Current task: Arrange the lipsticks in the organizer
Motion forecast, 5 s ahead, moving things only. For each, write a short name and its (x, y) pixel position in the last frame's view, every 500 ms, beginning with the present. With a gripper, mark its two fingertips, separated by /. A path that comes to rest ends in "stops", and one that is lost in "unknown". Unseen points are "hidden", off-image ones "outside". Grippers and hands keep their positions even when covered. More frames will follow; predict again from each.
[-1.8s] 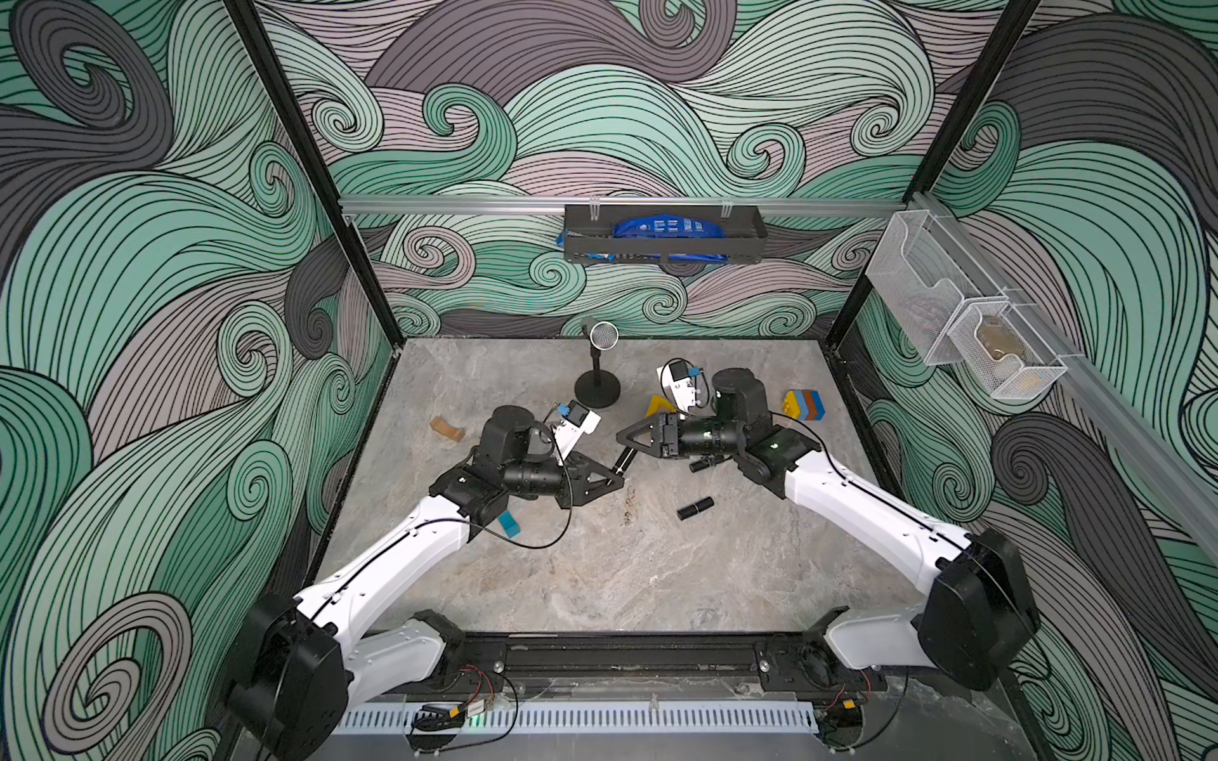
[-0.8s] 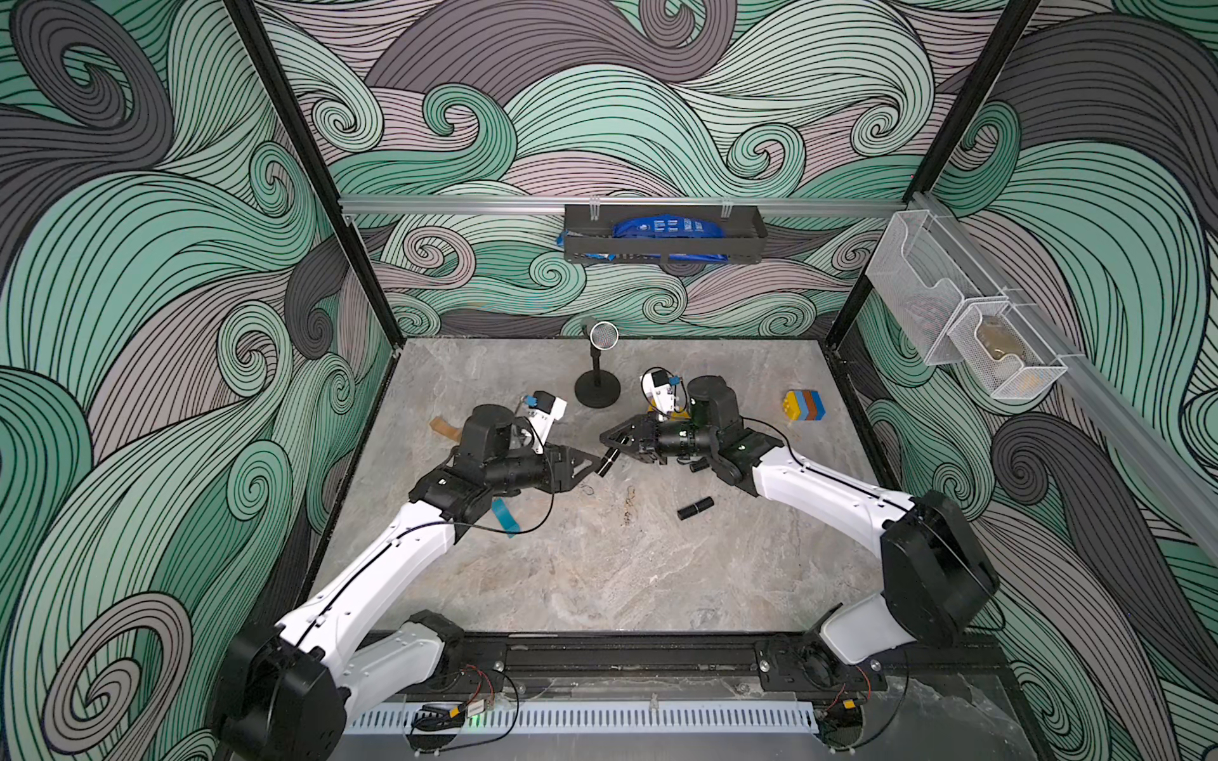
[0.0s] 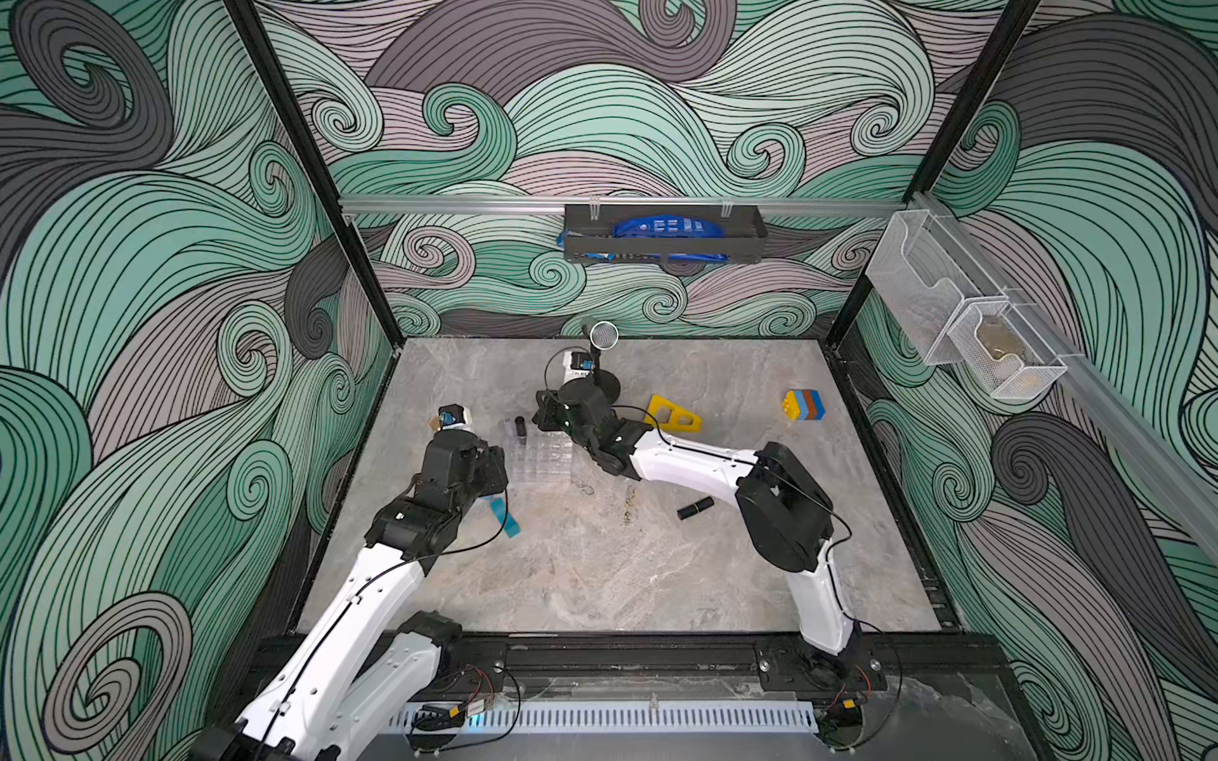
robot's left gripper: (473, 459)/(502, 453) (470, 459)/(498, 452) (470, 459)/(498, 452) (471, 458)/(499, 452) (473, 459)/(500, 453) (483, 461)/(510, 458) (558, 470)/(585, 479) (646, 513)/(666, 533) (672, 516)/(686, 534) (684, 513)/(693, 526) (676, 505)/(691, 527)
robot's right gripper: (540, 393)/(550, 393) (533, 402)/(543, 402) (531, 404)/(540, 404) (527, 407)/(540, 406) (520, 408)/(538, 406) (559, 398)/(579, 401) (657, 453)/(678, 458) (714, 457)/(732, 468) stops

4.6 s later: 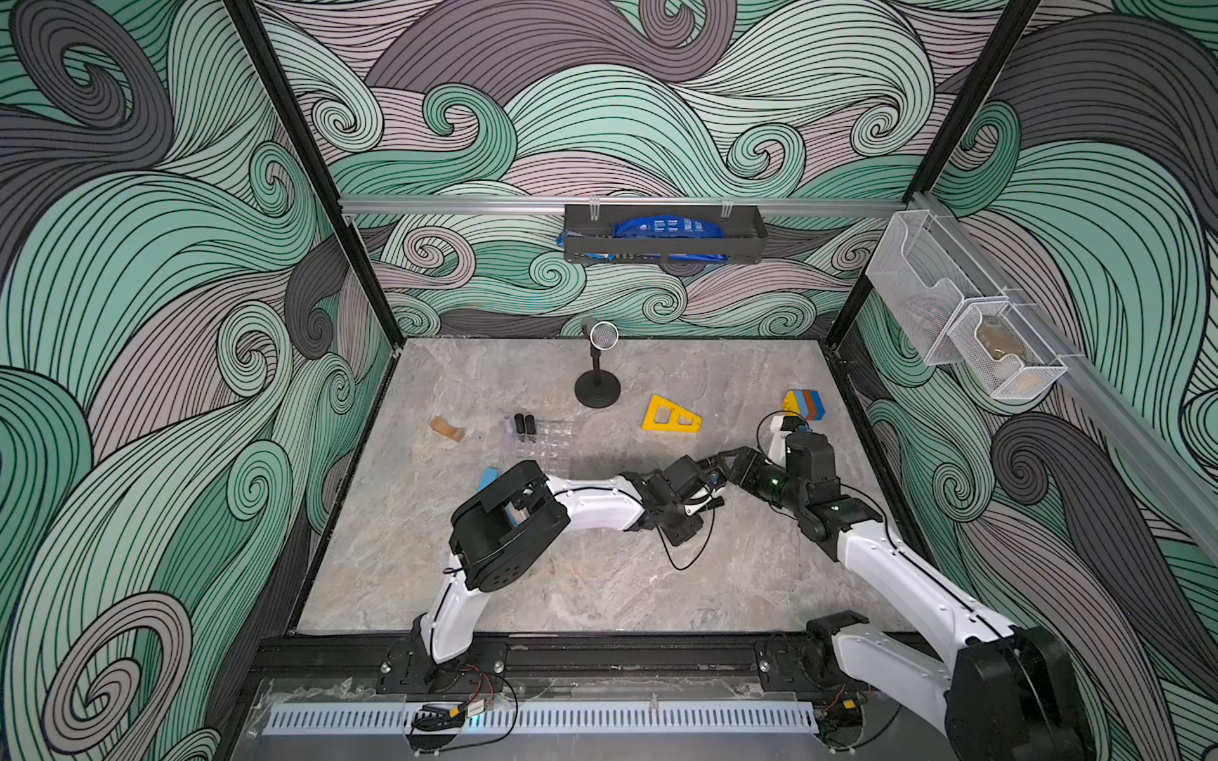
black lipstick: (706, 506) (706, 506) hidden (639, 472) (625, 459) (631, 463) (639, 479) (639, 481) (651, 478) (644, 491) (641, 493)
robot's left gripper: (683, 511)/(694, 527) (679, 503)/(694, 525) (697, 506)/(702, 515) (664, 503)/(669, 510) (605, 469)/(612, 474) (624, 478)/(628, 482) (634, 485)/(637, 488) (626, 475)/(635, 482) (612, 470)/(633, 495) (625, 478)/(642, 504) (633, 492)/(642, 508)
robot's right gripper: (718, 456)/(734, 466) (718, 457)/(735, 467) (721, 449)/(738, 459) (708, 458)/(724, 467) (628, 463)/(646, 466) (644, 450)/(651, 452) (638, 464)/(640, 464) (640, 468)/(641, 471) (656, 466)/(658, 474) (648, 480)/(650, 489) (645, 479)/(646, 488)

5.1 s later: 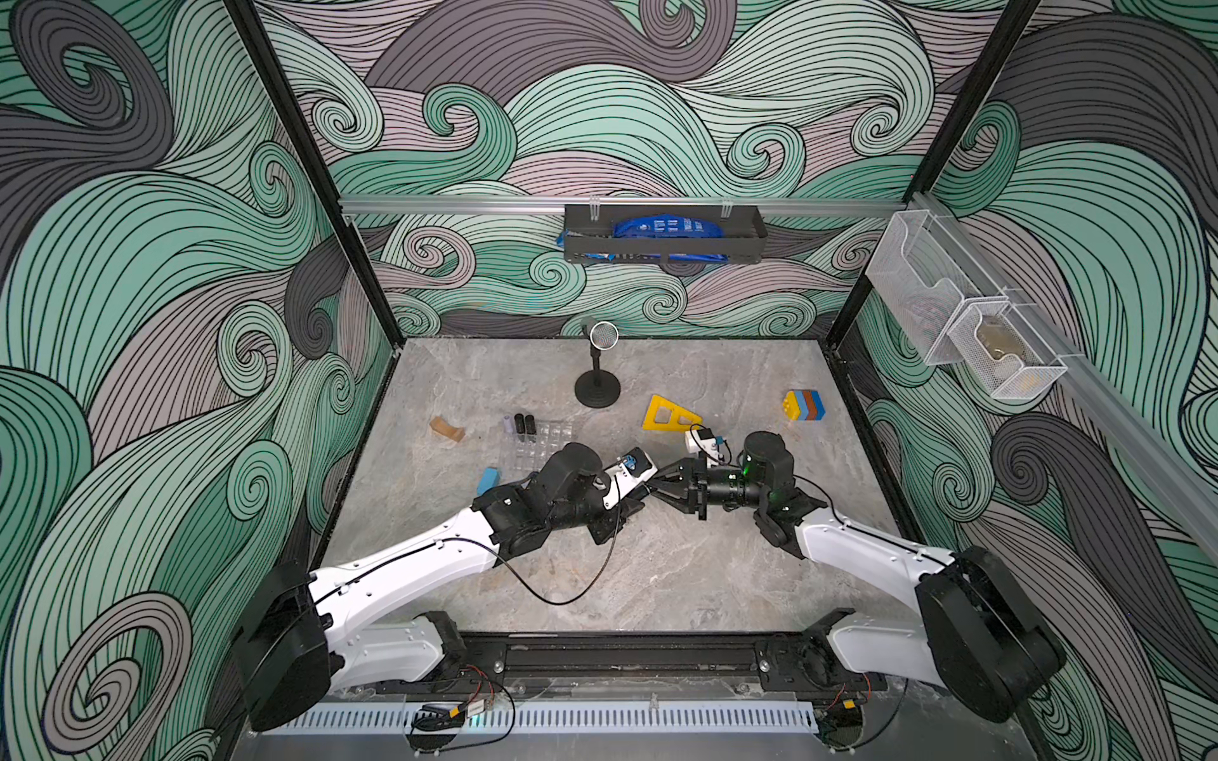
black lipstick: (641, 493) (633, 493) (607, 459) hidden (567, 457) (584, 479) (588, 487) (584, 486) (611, 444) (625, 425) (623, 435)
robot's left gripper: (634, 493)/(642, 506) (633, 490)/(639, 498) (597, 462)/(604, 469) (549, 433)/(557, 438) (558, 457)/(565, 463) (572, 481)/(578, 488) (574, 488)/(580, 496) (567, 478)/(579, 492) (542, 431)/(565, 446) (577, 475)/(601, 494) (604, 471)/(626, 493)
robot's right gripper: (644, 479)/(645, 488) (638, 478)/(638, 487) (648, 464)/(648, 487) (641, 457)/(649, 471) (599, 505)/(614, 479) (580, 500)/(588, 474) (572, 500)/(578, 479) (566, 497)/(571, 482) (590, 457)/(599, 449) (613, 431)/(617, 429) (608, 446)/(610, 445)

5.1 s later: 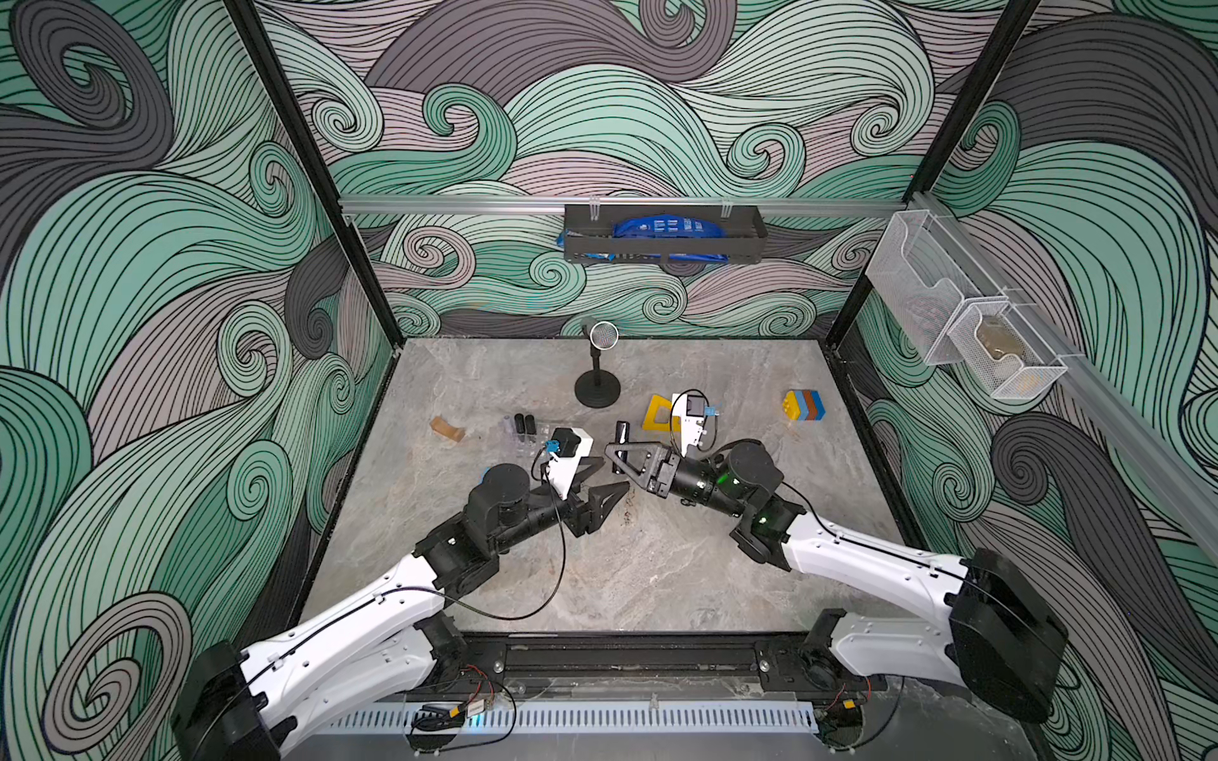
black lipstick: (622, 438) (620, 440) (617, 442) (615, 443) (615, 446) (616, 451) (616, 456) (609, 447) (574, 428) (543, 425) (540, 427)
robot's left gripper: (605, 463)/(628, 485) (610, 457)/(629, 476) (611, 463)/(625, 478) (611, 468)/(619, 476) (609, 465)/(616, 471) (610, 470)/(617, 477) (613, 474)/(619, 481) (571, 458)/(600, 480) (478, 439)/(516, 440) (475, 452)/(513, 452) (477, 454)/(513, 454)
robot's right gripper: (606, 449)/(607, 448) (604, 451)/(606, 450) (601, 453)/(603, 453) (599, 453)/(601, 453) (608, 445)/(613, 445) (615, 430)/(624, 432) (612, 435)/(618, 437) (620, 419)/(626, 421) (564, 420)/(573, 416) (534, 412)/(544, 407) (540, 407)/(550, 404)

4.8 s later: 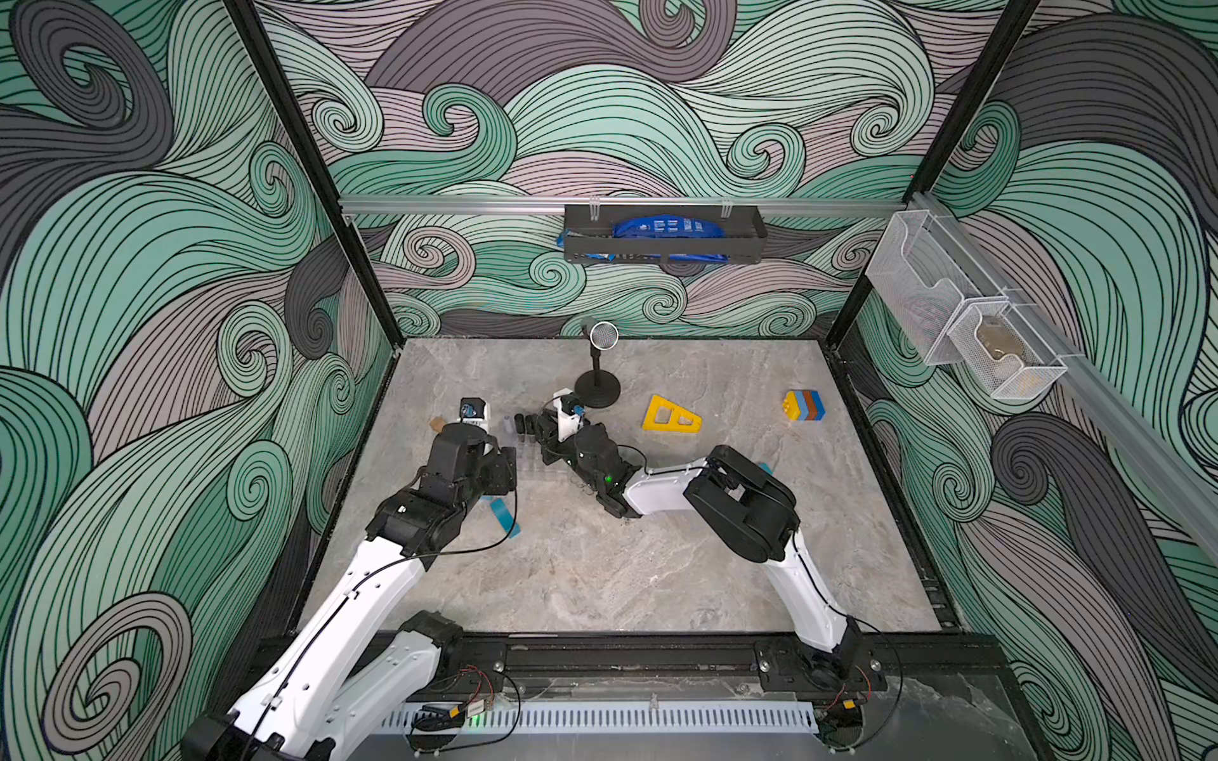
robot's left gripper: (476, 452)/(513, 452) (477, 454)/(513, 454) (477, 455)/(513, 455) (477, 455)/(513, 455) (477, 455)/(513, 455) (522, 454)/(557, 464) (642, 472)/(668, 496) (681, 464)/(701, 490) (693, 453)/(710, 477) (698, 461)/(707, 474) (690, 471)/(695, 478)
robot's right gripper: (536, 414)/(545, 410) (538, 402)/(547, 399) (538, 404)/(547, 401) (536, 406)/(547, 402) (533, 409)/(552, 403) (612, 412)/(631, 413) (730, 435)/(746, 445) (725, 442)/(742, 450) stops

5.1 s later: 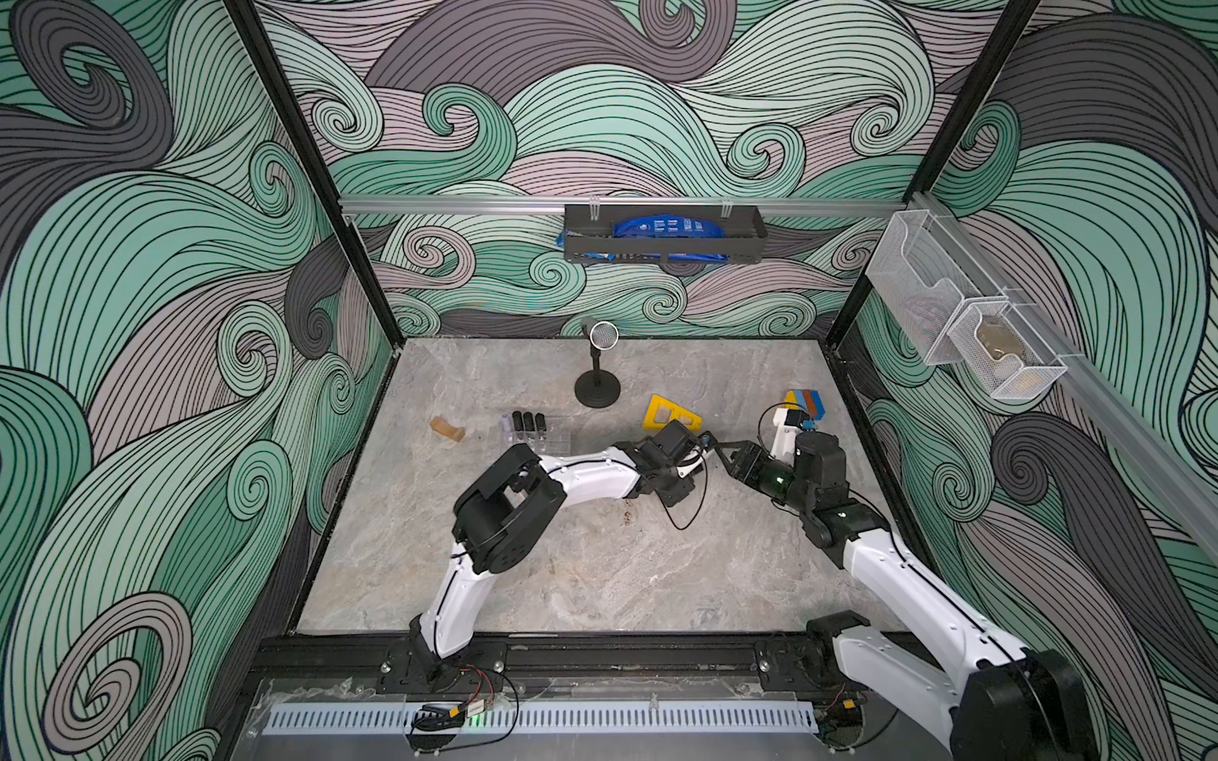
black lipstick: (693, 468) (619, 462) (617, 462) (615, 462) (617, 459) (607, 443) (577, 420) (555, 421) stops
robot's left gripper: (678, 475)/(683, 482) (608, 472)/(616, 478) (607, 468)/(614, 474) (608, 469)/(616, 475) (607, 468)/(616, 475) (515, 437)/(549, 441) (496, 460)/(529, 458) (479, 462)/(513, 458) stops
robot's right gripper: (715, 448)/(730, 457) (659, 456)/(672, 463) (615, 459)/(628, 464) (609, 453)/(621, 458) (612, 449)/(618, 452) (607, 429)/(614, 432) (575, 409)/(585, 406) (547, 405)/(557, 402) stops

